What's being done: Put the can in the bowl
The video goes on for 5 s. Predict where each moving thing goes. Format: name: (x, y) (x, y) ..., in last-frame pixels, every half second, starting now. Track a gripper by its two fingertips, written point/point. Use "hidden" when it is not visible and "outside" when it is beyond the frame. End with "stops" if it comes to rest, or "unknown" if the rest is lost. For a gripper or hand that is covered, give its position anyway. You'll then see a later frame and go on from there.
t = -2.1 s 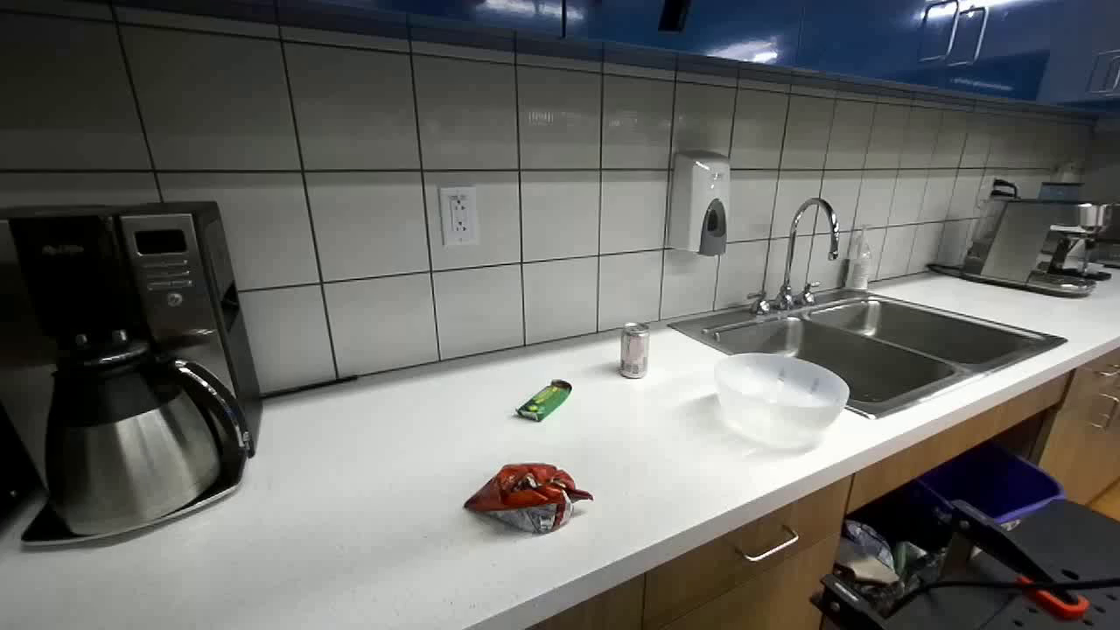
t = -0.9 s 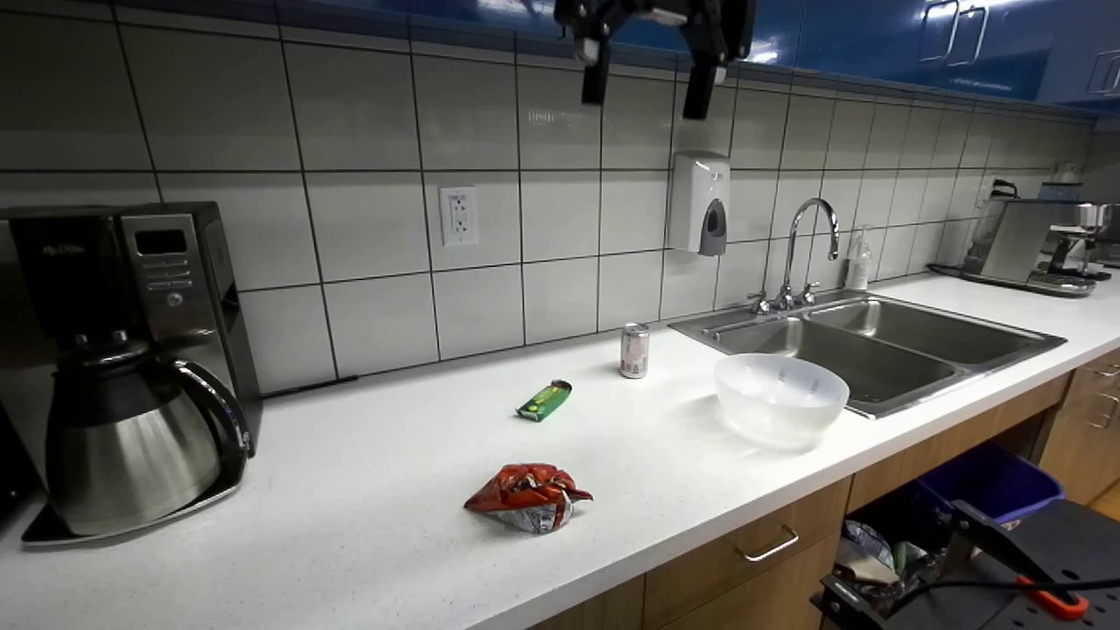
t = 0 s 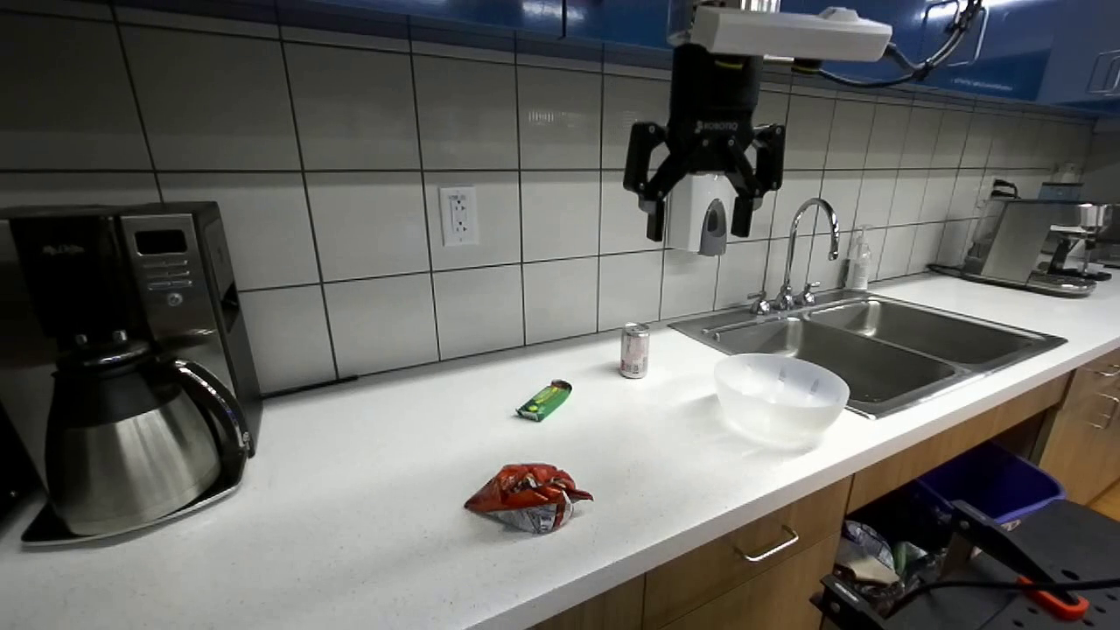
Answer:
gripper: (733, 233)/(657, 238) (749, 268)/(680, 274) (746, 279)/(686, 290) (733, 295)/(684, 307) (704, 310)/(661, 322) (693, 314)/(654, 326) (685, 323)/(648, 333) (671, 322)/(634, 331) (655, 323)/(618, 330) (651, 328)/(614, 335) (653, 338)/(617, 344)

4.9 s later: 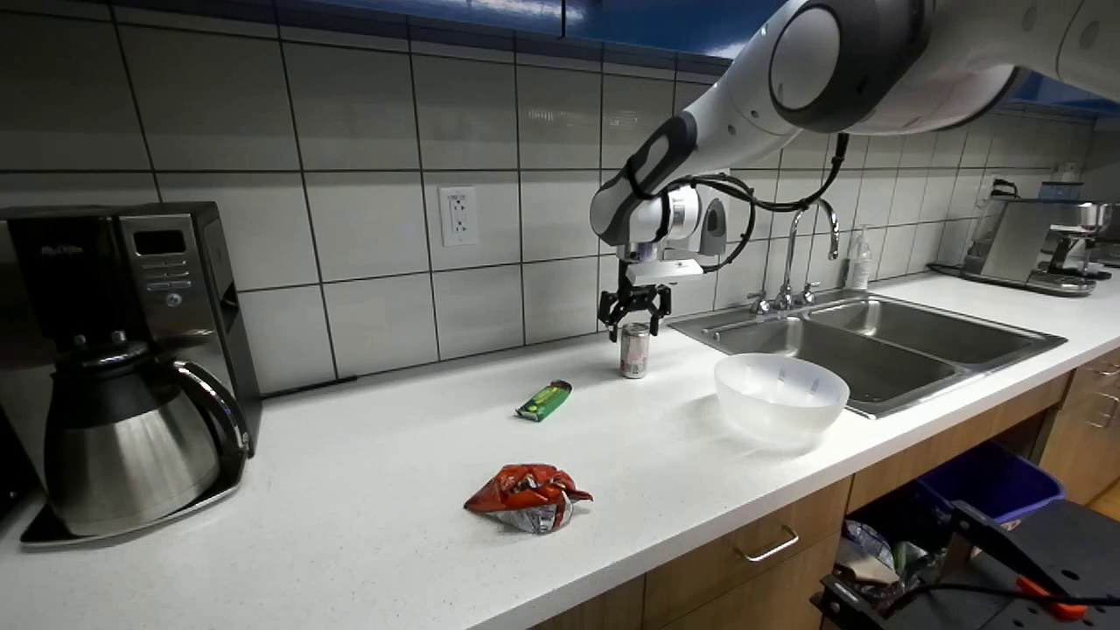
silver soda can: (633, 352) (633, 352) (634, 350) (636, 337) (647, 328) (657, 320) (675, 312) (711, 308) (737, 318) (759, 336) (781, 355)
gripper: (653, 335)/(616, 342) (649, 342)/(623, 347) (649, 343)/(625, 347) (649, 330)/(626, 335) (650, 316)/(625, 320) (659, 303)/(633, 307) (690, 306)/(663, 311) (727, 296)/(698, 300) (769, 304)/(739, 308) (796, 327)/(764, 332) (801, 350)/(768, 356)

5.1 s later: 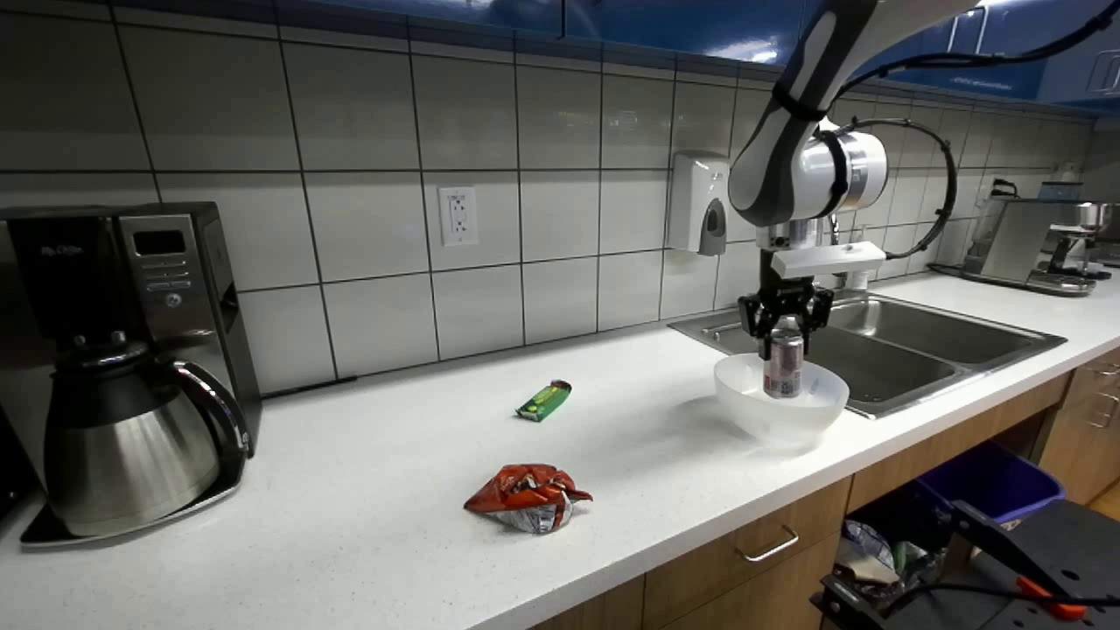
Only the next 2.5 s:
silver soda can: (784, 357) (782, 371) (780, 385) (777, 399) stops
gripper: (801, 353)/(768, 359) (799, 373)/(766, 379) (795, 377)/(763, 384) (801, 367)/(753, 376) (797, 338)/(748, 346) (803, 326)/(751, 333)

